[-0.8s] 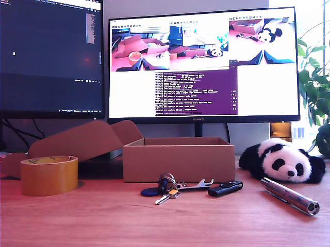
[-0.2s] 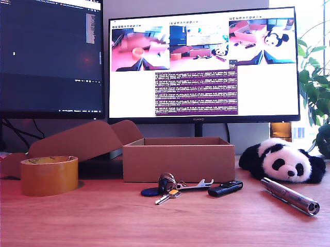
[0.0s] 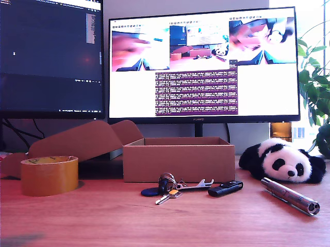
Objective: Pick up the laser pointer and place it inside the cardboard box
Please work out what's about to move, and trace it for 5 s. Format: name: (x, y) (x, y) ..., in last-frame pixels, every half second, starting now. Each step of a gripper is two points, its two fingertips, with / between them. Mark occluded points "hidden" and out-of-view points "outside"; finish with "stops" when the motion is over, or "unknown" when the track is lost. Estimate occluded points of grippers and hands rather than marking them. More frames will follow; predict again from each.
silver laser pointer: (290, 196) (290, 196) (290, 196) (290, 196) (290, 196) (291, 196) (293, 197) (295, 197) (271, 171) (242, 138) (207, 112)
right black gripper: outside outside (303, 155)/(329, 156) (293, 171)/(322, 172) (286, 194)/(311, 194) (288, 204)/(308, 202) (294, 205)/(310, 203) (299, 207)/(311, 204) (275, 181)/(285, 178) (243, 147)/(253, 145) (206, 121)/(215, 120)

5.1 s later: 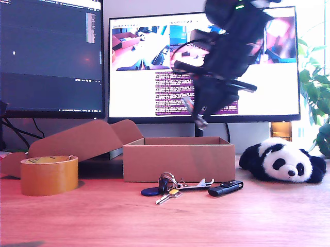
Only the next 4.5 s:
silver laser pointer: (194, 112) (193, 134) (192, 147) hidden hidden hidden hidden hidden hidden hidden
right black gripper: (194, 121)/(203, 120) (194, 143)/(202, 142) (194, 158)/(203, 157) (195, 160)/(205, 160) (197, 163)/(205, 162) (199, 159)/(202, 159) (201, 102)/(205, 102) (213, 57)/(216, 57) (259, 80)/(261, 81) (296, 84)/(299, 85)

